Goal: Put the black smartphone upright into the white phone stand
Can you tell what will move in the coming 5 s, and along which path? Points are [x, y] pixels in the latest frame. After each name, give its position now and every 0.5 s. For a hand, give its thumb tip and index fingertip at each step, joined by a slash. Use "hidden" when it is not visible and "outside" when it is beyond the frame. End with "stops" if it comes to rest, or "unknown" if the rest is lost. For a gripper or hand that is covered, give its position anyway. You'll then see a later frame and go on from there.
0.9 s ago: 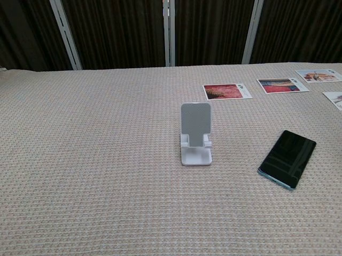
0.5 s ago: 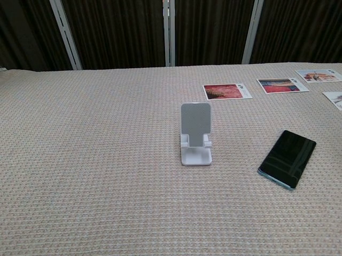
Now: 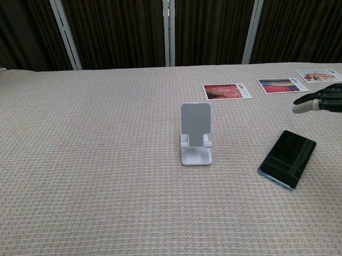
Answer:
black smartphone: [287, 159] [287, 159] [287, 159] [294, 147] [290, 121] [253, 83] [206, 85] [201, 94] [199, 100] [200, 102] [196, 105]
five-fingered robot hand: [341, 139]/[324, 89] [333, 182]/[274, 127] [322, 173]/[266, 125] [317, 160]/[272, 115] [307, 132]/[270, 88] [270, 89]/[231, 44] [226, 78]/[173, 57] [220, 92]/[165, 73] [218, 102]/[159, 83] [219, 105]/[157, 87] [215, 110]/[151, 91]

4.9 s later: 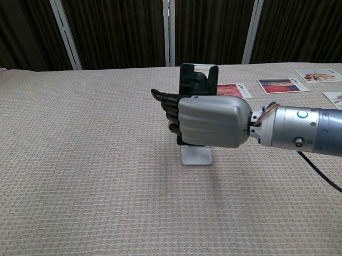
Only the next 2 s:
five-fingered robot hand: [215, 109]/[152, 91] [215, 111]/[147, 92] [219, 105]/[148, 81] [258, 85]/[200, 39] [309, 73]/[269, 0]

